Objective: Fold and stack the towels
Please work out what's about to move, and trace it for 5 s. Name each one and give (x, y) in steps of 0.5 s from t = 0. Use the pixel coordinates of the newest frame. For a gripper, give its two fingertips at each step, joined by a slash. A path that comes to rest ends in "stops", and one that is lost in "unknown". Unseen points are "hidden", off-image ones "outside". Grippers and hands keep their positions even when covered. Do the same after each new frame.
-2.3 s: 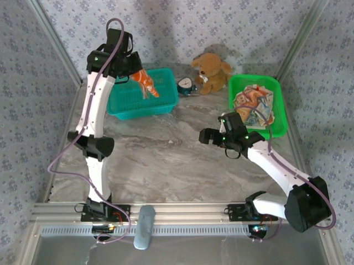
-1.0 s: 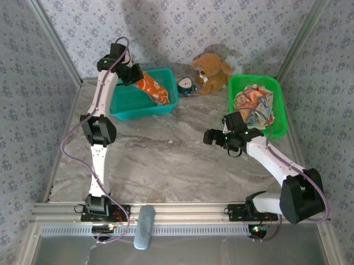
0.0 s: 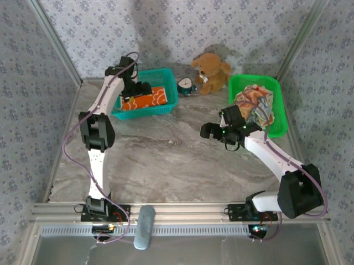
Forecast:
striped RABBIT print towel: (254, 107) (254, 107) (254, 107) (254, 107) (256, 105) (249, 99) (210, 95) (197, 127) (201, 127) (201, 127) (196, 128)
robot's left gripper: (134, 100)/(148, 95) (136, 109)/(154, 102) (137, 125)/(154, 117) (133, 126)/(150, 117) (131, 126)/(149, 117) (133, 126)/(151, 117) (130, 127)/(147, 118) (130, 133)/(147, 124) (157, 145)/(166, 142) (182, 148)/(190, 146) (187, 150)/(188, 150)
robot's right gripper: (203, 133)/(221, 137) (226, 111)/(244, 118) (251, 102)/(263, 110) (260, 109)/(262, 110) (268, 94)/(268, 94) (264, 59)/(264, 59) (209, 79)/(209, 79) (202, 99)/(211, 102) (206, 117)/(216, 120) (217, 127)/(227, 130) (220, 130)/(229, 133)

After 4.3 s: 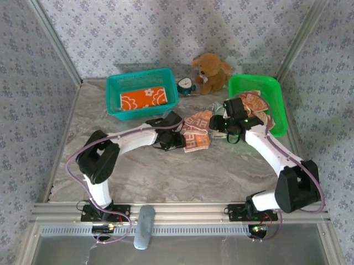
striped RABBIT print towel: (203, 127) (198, 128) (193, 129) (184, 131) (179, 137) (175, 139) (174, 140) (175, 140) (176, 143) stops
robot's left gripper: (174, 148)/(183, 146) (185, 150)/(192, 148) (180, 148)/(180, 148) (178, 109)/(178, 109) (178, 99)/(178, 99) (145, 149)/(145, 149) (147, 147)/(147, 147) (145, 145)/(145, 145) stops
robot's right gripper: (212, 123)/(222, 126) (220, 130)/(230, 133) (218, 129)/(228, 132) (203, 133)/(213, 134) (204, 131)/(213, 133) (194, 137)/(203, 138) (184, 146)/(193, 147) (184, 136)/(184, 136) (186, 136)/(187, 136) (179, 126)/(187, 127) (186, 137)/(192, 138)

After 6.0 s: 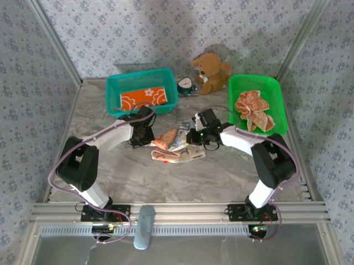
striped RABBIT print towel: (178, 145) (183, 128) (187, 111) (177, 100) (174, 125) (174, 150) (174, 154) (174, 155) (174, 155) (174, 153) (175, 147)
robot's left gripper: (146, 142)/(146, 142) (145, 126)/(145, 126) (140, 83)/(140, 83) (137, 79)/(137, 79) (133, 98)/(133, 97) (148, 133)/(148, 133) (152, 139)/(152, 139) (153, 138)/(153, 138) (153, 139)/(153, 139) (153, 139)/(153, 139) (152, 133)/(152, 133)
robot's right gripper: (187, 140)/(187, 140) (192, 134)/(193, 134) (202, 85)/(202, 85) (203, 83)/(203, 83) (194, 112)/(194, 112) (198, 138)/(198, 138) (196, 144)/(201, 145) (192, 139)/(197, 141) (189, 137)/(194, 139) (186, 136)/(190, 138) (191, 128)/(192, 128)

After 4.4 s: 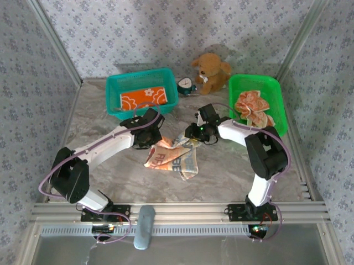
striped RABBIT print towel: (174, 155) (175, 149) (169, 128) (169, 100) (173, 114) (175, 133) (177, 138) (179, 143) (180, 146) stops
robot's left gripper: (153, 139)/(153, 139) (153, 139)/(153, 139) (142, 95)/(142, 95) (137, 76)/(137, 76) (136, 90)/(136, 90) (143, 92)/(143, 92) (148, 111)/(148, 111) (153, 147)/(153, 146) (154, 148)/(154, 148) (156, 162)/(156, 162) (157, 167)/(157, 167)
robot's right gripper: (186, 136)/(191, 137) (190, 134)/(190, 134) (200, 92)/(200, 92) (204, 71)/(204, 71) (215, 87)/(215, 87) (208, 87)/(208, 87) (202, 105)/(202, 105) (202, 144)/(202, 145) (203, 144)/(204, 144) (204, 160)/(204, 160) (203, 163)/(203, 163)

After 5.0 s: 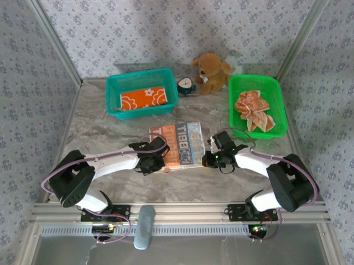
striped RABBIT print towel: (179, 147) (179, 147) (179, 148) (179, 151) (177, 154) (175, 156) (175, 156) (175, 156) (175, 155) (175, 156) (175, 158)
robot's left gripper: (157, 167)/(157, 167) (149, 167)/(160, 163) (160, 158)/(163, 157) (157, 168)/(160, 167) (152, 148)/(156, 146) (147, 138)/(152, 136) (147, 137)/(153, 135) (148, 136)/(153, 134) (151, 134)/(151, 134) (148, 128)/(148, 128) (147, 145)/(147, 145)
robot's right gripper: (203, 163)/(203, 163) (203, 161)/(210, 161) (199, 155)/(203, 155) (201, 166)/(204, 166) (198, 148)/(203, 149) (196, 131)/(202, 131) (197, 132)/(201, 132) (199, 132)/(199, 132) (199, 132)/(199, 132) (201, 124)/(201, 124) (200, 141)/(201, 141)

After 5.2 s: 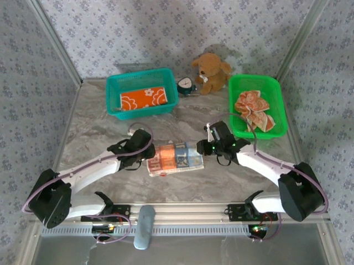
robot's left gripper: (145, 151)/(151, 149) (142, 157)/(149, 154) (145, 164)/(149, 162) (148, 164)/(148, 164) (147, 167)/(147, 167) (147, 173)/(147, 173) (140, 173)/(148, 168) (145, 168)/(154, 162) (147, 169)/(155, 164) stops
robot's right gripper: (198, 147)/(203, 146) (197, 150)/(204, 150) (199, 155)/(204, 155) (201, 157)/(201, 157) (202, 156)/(203, 156) (203, 164)/(204, 164) (200, 160)/(205, 159) (191, 159)/(196, 158) stops

